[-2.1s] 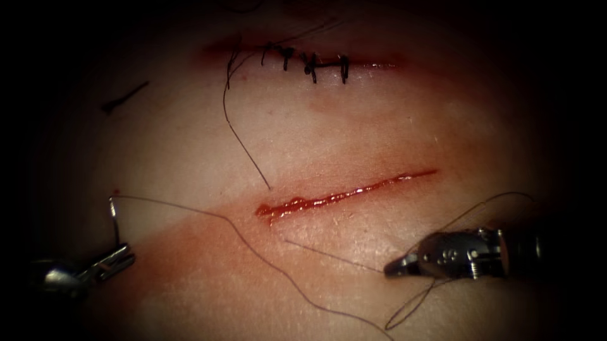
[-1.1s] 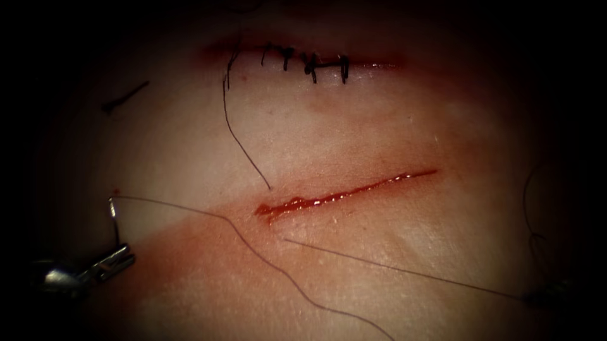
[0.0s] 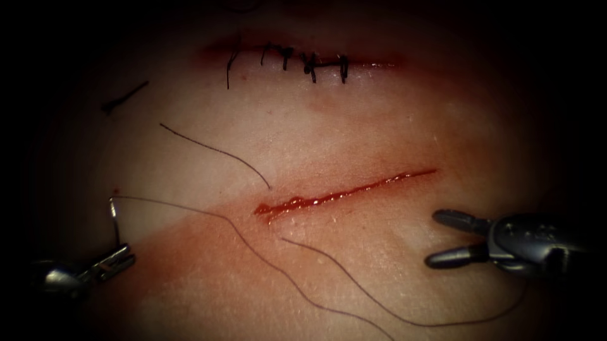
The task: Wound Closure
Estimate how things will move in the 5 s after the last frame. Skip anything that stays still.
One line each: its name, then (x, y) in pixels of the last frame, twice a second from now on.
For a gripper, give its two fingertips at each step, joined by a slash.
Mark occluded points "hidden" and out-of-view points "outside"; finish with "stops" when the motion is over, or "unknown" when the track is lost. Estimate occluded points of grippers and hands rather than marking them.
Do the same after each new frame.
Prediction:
curved suture needle: (115, 224) (115, 224) (115, 224) (115, 224) (114, 224) (114, 224) (112, 228) (107, 238) (108, 269) (110, 306) (112, 316)
black suture thread: (321, 251) (318, 251) (318, 251) (318, 251) (319, 251) (322, 252) (323, 254) (322, 257) (324, 264) (327, 273) (330, 276)
left gripper: (128, 247)/(134, 259) (128, 247)/(134, 259) (129, 248)/(134, 260) (128, 248)/(134, 260) (127, 248)/(133, 260) (127, 248)/(133, 260) (125, 253)/(131, 265) (120, 262)/(126, 274) (110, 267)/(126, 300) (97, 271)/(126, 330) (166, 259)/(190, 335)
right gripper: (433, 216)/(426, 261) (357, 258)/(347, 300) (335, 270)/(327, 297) (350, 267)/(344, 294) (349, 271)/(345, 291) (355, 278)/(356, 284) (367, 278)/(368, 283) (370, 280)/(371, 286) (394, 262)/(390, 282) (423, 239)/(414, 278) (445, 225)/(435, 267)

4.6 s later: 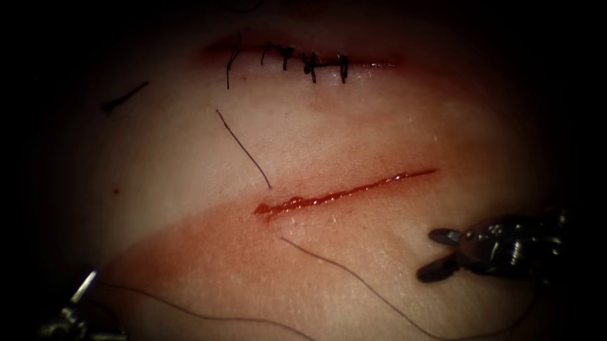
black suture thread: (327, 275) (330, 276) (333, 278) (334, 278) (334, 278) (334, 278) (334, 277) (333, 270) (330, 263) (326, 258) (324, 252)
left gripper: (95, 272)/(126, 336) (184, 256)/(205, 334) (272, 241)/(285, 332) (344, 260)/(348, 335) (412, 289)/(408, 340) (431, 306)/(428, 335) (427, 308)/(425, 320) (377, 288)/(377, 296) (305, 266)/(305, 276) (270, 243)/(270, 253) (246, 211)/(247, 221)
right gripper: (429, 234)/(418, 277) (449, 223)/(439, 265) (470, 212)/(460, 252) (476, 206)/(465, 247) (479, 202)/(466, 242) (476, 201)/(463, 242) (468, 201)/(455, 242) (407, 177)/(394, 219) (307, 152)/(298, 196) (269, 172)/(263, 214) (248, 186)/(242, 228)

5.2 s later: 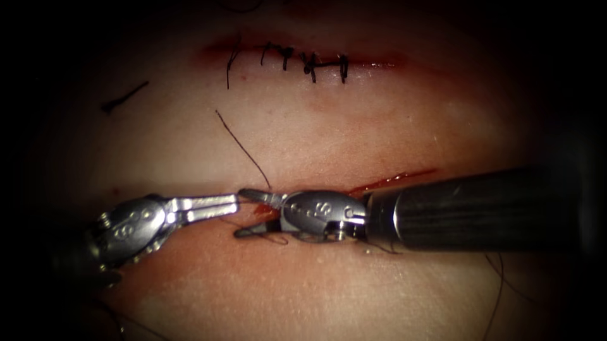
left gripper: (237, 198)/(238, 208) (255, 183)/(256, 193) (272, 169)/(273, 178) (283, 159)/(284, 167) (285, 156)/(286, 165) (283, 157)/(284, 165) (275, 163)/(276, 171) (266, 167)/(267, 176) (259, 172)/(260, 179) (250, 184)/(251, 192) (244, 194)/(245, 203)
right gripper: (239, 192)/(234, 234) (236, 205)/(235, 247) (232, 217)/(235, 261) (229, 228)/(233, 264) (225, 235)/(227, 252) (219, 235)/(219, 239) (217, 219)/(216, 223) (230, 200)/(228, 204) (249, 185)/(247, 190) (263, 179)/(260, 185) (265, 173)/(262, 178)

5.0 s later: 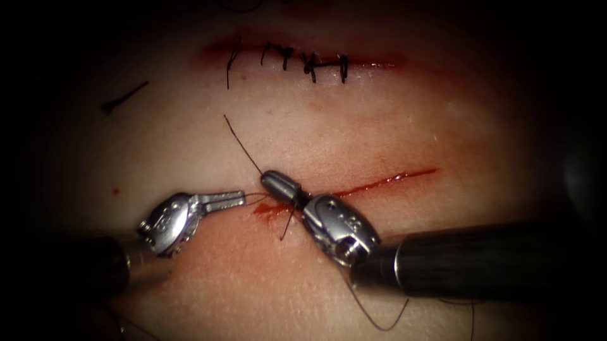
black suture thread: (328, 256) (328, 266) (328, 267) (328, 269) (329, 268) (330, 268) (328, 265) (323, 253) (321, 244) stops
left gripper: (244, 194)/(245, 203) (250, 224)/(251, 232) (260, 230)/(260, 242) (277, 248)/(278, 264) (290, 259)/(291, 272) (303, 270)/(304, 279) (292, 259)/(293, 269) (279, 202)/(280, 213) (275, 165)/(276, 175) (279, 160)/(279, 170) (277, 170)/(278, 178)
right gripper: (265, 173)/(262, 178) (267, 159)/(241, 187) (251, 167)/(227, 197) (240, 174)/(217, 204) (239, 174)/(217, 204) (239, 173)/(216, 204) (247, 176)/(225, 207) (232, 207)/(219, 242) (217, 240)/(212, 278) (215, 244)/(217, 283) (214, 228)/(214, 270)

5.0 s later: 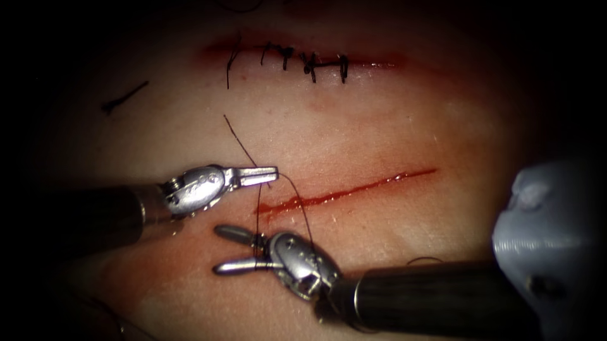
black suture thread: (321, 244) (322, 249) (324, 254) (325, 258) (327, 263) (329, 265) (332, 266) (334, 266) (337, 263) stops
left gripper: (277, 170)/(278, 178) (268, 175)/(269, 183) (259, 180)/(260, 188) (248, 187)/(249, 195) (245, 200)/(246, 209) (238, 209)/(239, 218) (243, 214)/(244, 222) (248, 215)/(249, 223) (248, 203)/(249, 211) (252, 197)/(253, 206) (253, 194)/(254, 202)
right gripper: (214, 228)/(214, 270) (227, 214)/(223, 254) (240, 200)/(232, 239) (249, 191)/(238, 229) (257, 188)/(245, 223) (265, 179)/(250, 212) (260, 164)/(241, 195) (254, 150)/(230, 179) (242, 140)/(214, 169) (240, 131)/(210, 158) (243, 124)/(211, 149)

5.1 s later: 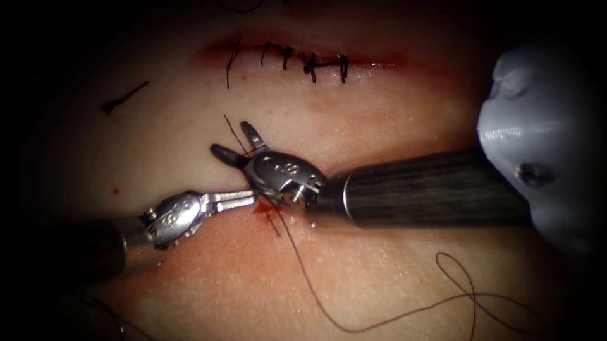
black suture thread: (338, 260) (340, 260) (333, 260) (326, 260) (313, 246) (299, 220) (297, 206) (293, 199) (288, 191) (287, 179) (285, 174)
left gripper: (253, 193)/(254, 202) (256, 197)/(257, 206) (249, 175)/(250, 184) (241, 153)/(242, 162) (242, 117)/(243, 125) (257, 70)/(258, 78) (267, 46)/(269, 54) (267, 38)/(268, 46) (266, 25)/(268, 33) (269, 3)/(271, 7) (267, 0)/(269, 0)
right gripper: (244, 122)/(211, 148) (233, 131)/(230, 134) (242, 156)/(238, 160) (250, 181)/(246, 185) (263, 210)/(259, 215) (271, 221)/(267, 225) (274, 223)/(270, 227) (278, 237)/(273, 241) (280, 253)/(275, 257) (273, 258)/(269, 263) (267, 262)/(262, 267)

